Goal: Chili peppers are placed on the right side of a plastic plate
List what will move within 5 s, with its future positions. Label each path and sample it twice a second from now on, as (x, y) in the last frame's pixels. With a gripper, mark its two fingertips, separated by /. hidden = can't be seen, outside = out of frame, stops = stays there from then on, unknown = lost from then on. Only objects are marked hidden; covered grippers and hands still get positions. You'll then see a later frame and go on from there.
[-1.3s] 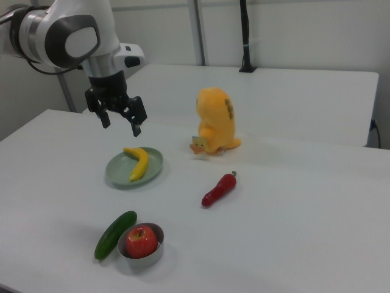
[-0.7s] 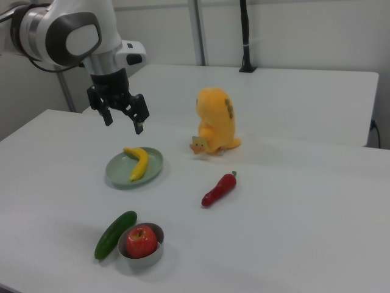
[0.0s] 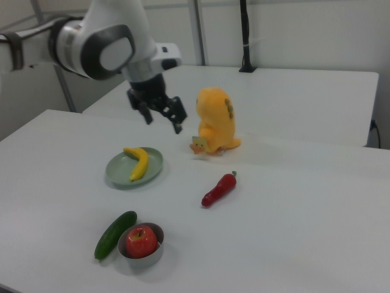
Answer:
red chili pepper: (220, 189) (220, 189) (220, 189) (220, 189) (217, 178) (214, 166) (201, 158) (175, 155) (166, 162) (167, 173) (167, 179)
gripper: (179, 132)/(153, 124) (220, 158)/(195, 150) (228, 182)/(205, 174) (230, 190)/(207, 182) (224, 192)/(214, 188) (225, 182)/(216, 180) (205, 151)/(196, 149) (175, 151)/(166, 149) (173, 165)/(164, 164) (171, 175)/(162, 174) (177, 173)/(157, 172)

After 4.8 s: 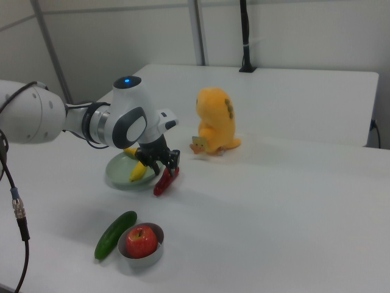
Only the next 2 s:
gripper: (174, 175)/(161, 174) (181, 160)/(156, 158) (165, 134)/(141, 126) (135, 131)/(113, 120) (139, 127)/(113, 119)

